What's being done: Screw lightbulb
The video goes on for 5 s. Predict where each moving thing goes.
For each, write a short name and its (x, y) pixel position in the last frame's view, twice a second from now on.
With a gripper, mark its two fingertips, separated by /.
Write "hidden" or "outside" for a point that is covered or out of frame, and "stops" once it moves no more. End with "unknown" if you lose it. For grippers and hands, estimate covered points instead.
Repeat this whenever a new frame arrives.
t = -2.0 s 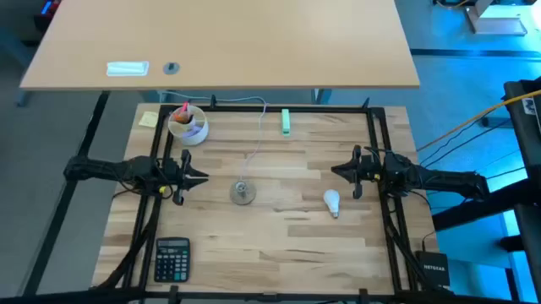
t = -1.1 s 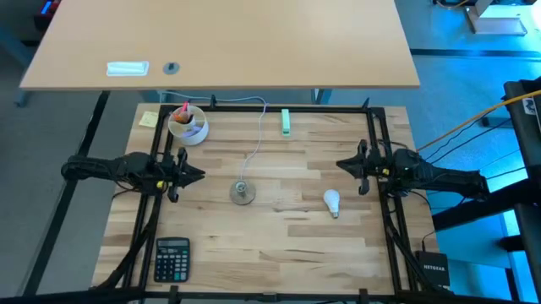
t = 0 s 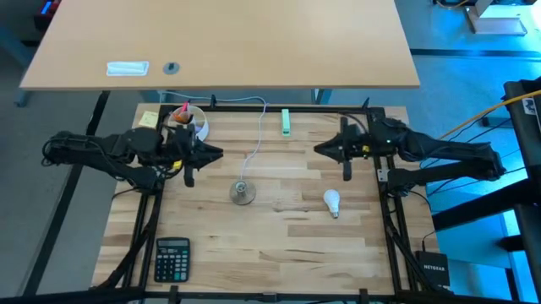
round lamp socket with white cord: (243, 193) (243, 193) (243, 193) (243, 193) (243, 193) (243, 193) (243, 192) (256, 190) (276, 186) stops
robot's left gripper: (223, 151)/(223, 154) (224, 151)/(224, 154) (212, 179)/(213, 182) (227, 179)/(230, 194) (231, 184)/(234, 198) (241, 182)/(244, 196) (243, 184)/(246, 193) (254, 181)/(255, 191) (280, 177)/(281, 187) (281, 183)/(282, 192) (281, 180)/(283, 194)

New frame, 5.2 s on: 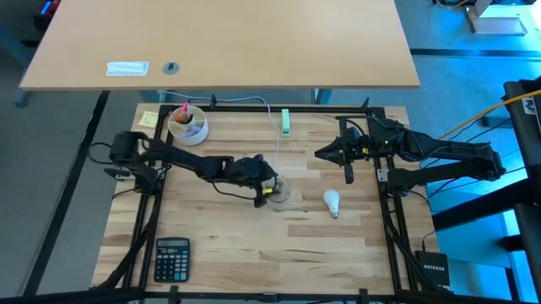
robot's left gripper: (278, 175)/(280, 191) (246, 158)/(250, 174) (231, 157)/(236, 172) stops
robot's right gripper: (314, 155)/(314, 153) (309, 159)/(309, 157) (309, 171)/(309, 171) (318, 178)/(319, 178) (338, 179)/(339, 179) (338, 184)/(338, 184) (337, 187)/(337, 187) (335, 186)/(335, 186) (332, 202)/(346, 199) (325, 204)/(341, 202) (327, 206)/(343, 203)

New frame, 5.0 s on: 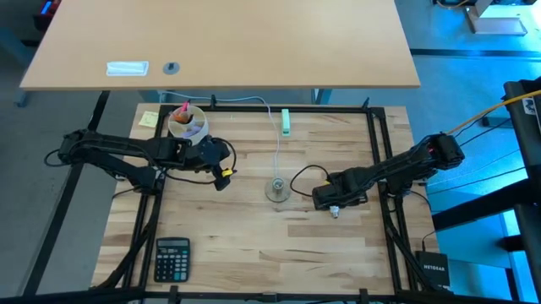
white lightbulb: (332, 203) (332, 203) (332, 203) (332, 203) (332, 203) (328, 200) (305, 181) (279, 172) (281, 179) (284, 172) (287, 164)
robot's left gripper: (230, 154)/(237, 170) (230, 154)/(237, 169) (230, 154)/(237, 169) (230, 154)/(237, 169) (230, 155)/(237, 169) (230, 155)/(237, 169) (230, 154)/(237, 169) (230, 155)/(238, 169) (227, 165)/(236, 175) (229, 169)/(240, 178) (236, 165)/(241, 180)
robot's right gripper: (327, 206)/(343, 203) (325, 205)/(340, 203) (323, 205)/(338, 203) (325, 208)/(340, 206) (327, 208)/(339, 206) (323, 205)/(334, 203) (297, 189)/(306, 184) (271, 182)/(276, 174) (278, 192)/(279, 182) (277, 180)/(277, 170) (280, 170)/(281, 159)

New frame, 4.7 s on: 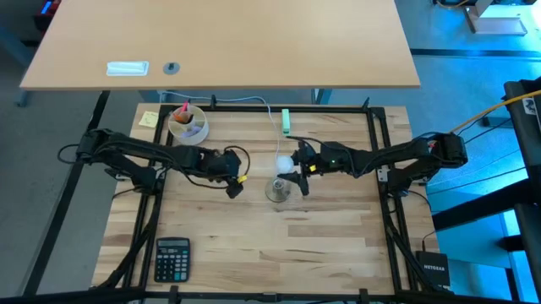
white lightbulb: (285, 167) (287, 164) (282, 172) (281, 177) (278, 180) stops
robot's right gripper: (277, 174)/(278, 163) (280, 172)/(281, 161) (274, 179)/(274, 168) (273, 184)/(274, 172) (272, 186)/(272, 175) (272, 187)/(272, 176) (271, 186)/(272, 175) (270, 188)/(272, 174) (272, 191)/(276, 173) (272, 188)/(277, 169) (271, 187)/(275, 170)

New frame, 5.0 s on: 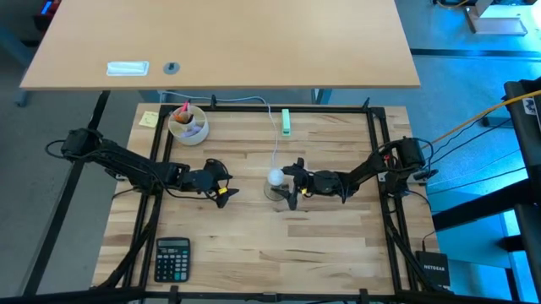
robot's left gripper: (234, 178)/(240, 190) (234, 178)/(240, 190) (234, 177)/(240, 190) (234, 177)/(240, 190) (234, 177)/(240, 190) (234, 177)/(240, 190) (234, 177)/(240, 190) (234, 177)/(240, 190) (234, 177)/(240, 190) (234, 178)/(240, 190) (225, 191)/(233, 199)
robot's right gripper: (271, 187)/(275, 170) (272, 184)/(275, 172) (273, 181)/(277, 170) (273, 180)/(276, 171) (273, 179)/(276, 171) (275, 175)/(279, 166) (273, 181)/(277, 172) (273, 185)/(279, 167) (266, 185)/(272, 164) (269, 176)/(275, 153) (297, 186)/(301, 163)

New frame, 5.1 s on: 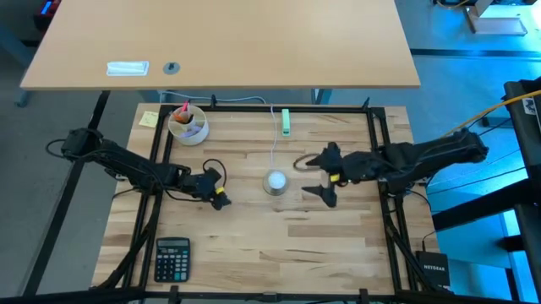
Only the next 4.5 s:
robot's left gripper: (223, 197)/(232, 203) (224, 221)/(231, 224) (218, 231)/(223, 238) (219, 226)/(224, 235) stops
robot's right gripper: (302, 190)/(305, 165) (292, 210)/(291, 182) (278, 206)/(279, 181) (278, 192)/(278, 169) (277, 190)/(276, 167) (276, 188)/(276, 166) (276, 186)/(275, 169) (272, 186)/(275, 169) (270, 181)/(275, 165) (272, 181)/(278, 165)

